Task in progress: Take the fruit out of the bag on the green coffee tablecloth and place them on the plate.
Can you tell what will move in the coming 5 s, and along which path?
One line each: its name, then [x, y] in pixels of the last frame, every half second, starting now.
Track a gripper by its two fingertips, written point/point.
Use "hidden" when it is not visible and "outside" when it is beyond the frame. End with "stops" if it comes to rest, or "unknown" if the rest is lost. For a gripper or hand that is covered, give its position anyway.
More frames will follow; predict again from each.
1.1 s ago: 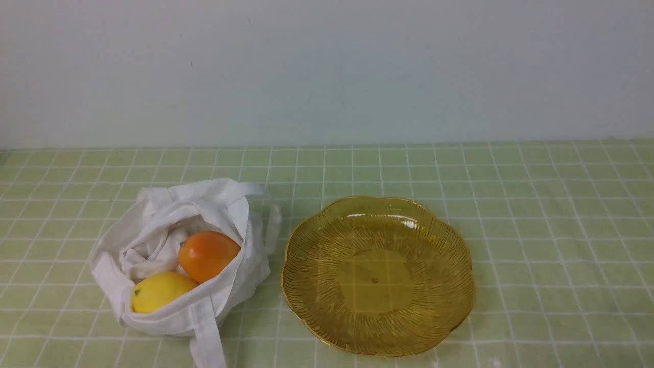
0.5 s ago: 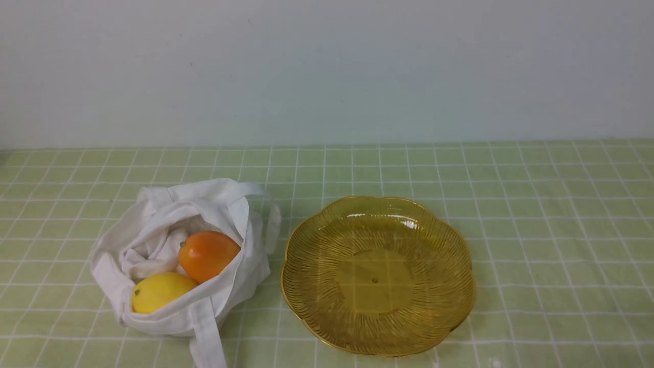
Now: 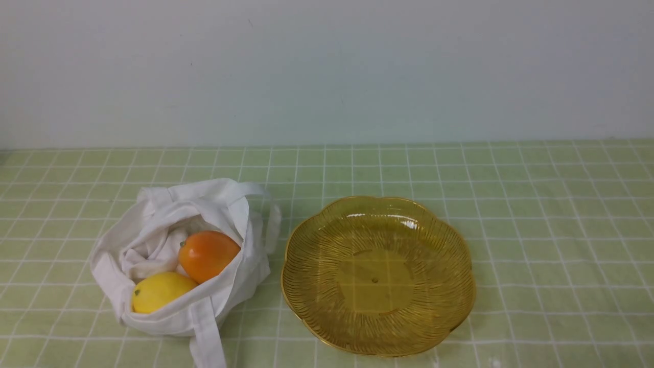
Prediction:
orange mango: [213, 261] [213, 261] [213, 261] [213, 261] [213, 261] [212, 257] [211, 247] [209, 236] [226, 213] [350, 189] [351, 269]
yellow lemon: [165, 295] [165, 295] [165, 295] [165, 295] [165, 295] [166, 295] [172, 295] [177, 295] stops
robot's left gripper: outside [68, 355]/[68, 355] outside [152, 253]/[152, 253] [173, 227]/[175, 228] [173, 232]/[214, 243] [192, 255]/[221, 259] [184, 228]/[214, 234] [177, 186]/[210, 192] [321, 172]/[354, 180] [329, 229]/[374, 242]

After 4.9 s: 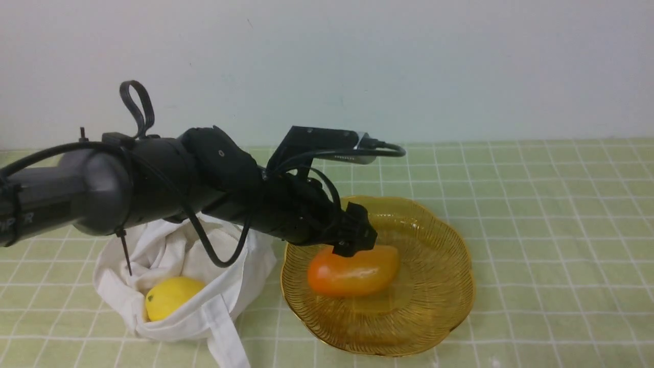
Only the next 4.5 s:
orange mango: [353, 270] [343, 265] [342, 262] [347, 271] [342, 262] stops
robot's left gripper: [331, 229]/[372, 240] [296, 145]/[321, 156] [108, 132]/[108, 132] [21, 262]/[21, 262] [11, 268]/[11, 268] outside stops

